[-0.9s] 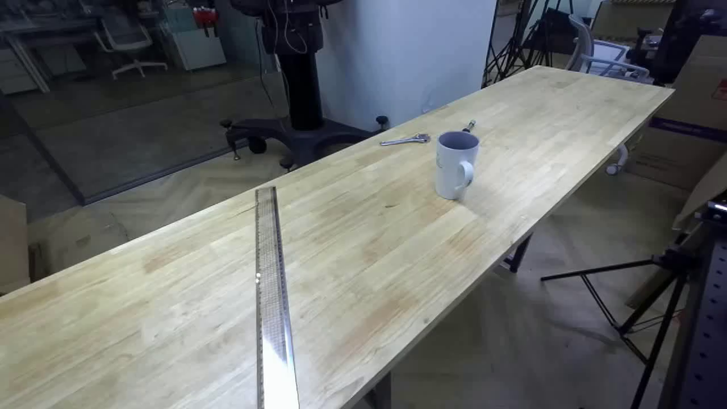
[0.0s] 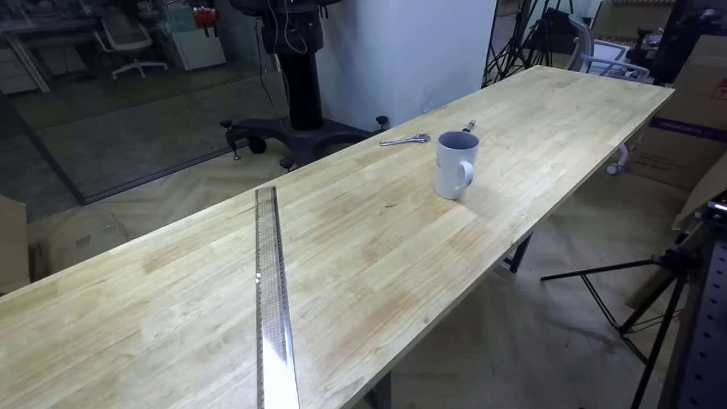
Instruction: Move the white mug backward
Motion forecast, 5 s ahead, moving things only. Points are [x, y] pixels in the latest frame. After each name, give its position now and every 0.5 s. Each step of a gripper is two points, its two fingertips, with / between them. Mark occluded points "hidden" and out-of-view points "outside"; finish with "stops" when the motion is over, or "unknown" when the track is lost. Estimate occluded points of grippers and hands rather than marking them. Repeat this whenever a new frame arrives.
gripper: outside outside outside/[427, 10] [500, 25]/[452, 42] [501, 33]/[456, 48] [496, 63]/[459, 70] [480, 84]/[445, 93] [468, 102]/[430, 112] [469, 122]/[428, 132] [467, 135]/[427, 145] [463, 149]/[431, 156]

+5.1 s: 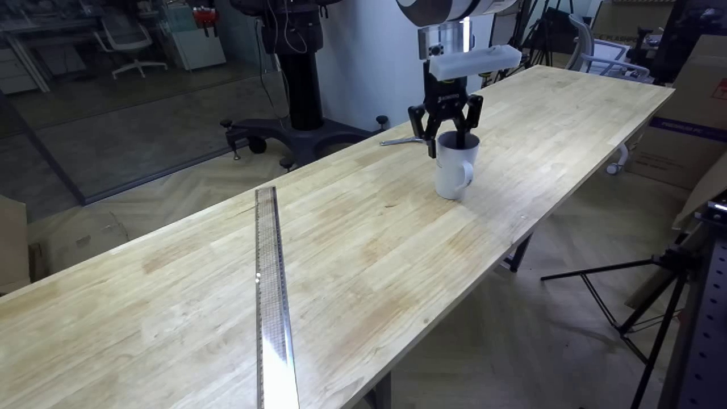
white mug: [457, 165] [457, 164] [452, 158] [439, 147] [420, 136] [411, 143] [408, 144] stops
gripper: [460, 151]/[434, 157] [448, 153]/[442, 155] [440, 145]/[436, 145] [426, 131]/[423, 132] [407, 124]/[404, 125] [398, 131]/[395, 132] [396, 135]/[393, 137] [394, 136]/[391, 137] [397, 125]/[381, 132] [397, 102]/[366, 114] [382, 71]/[346, 79]

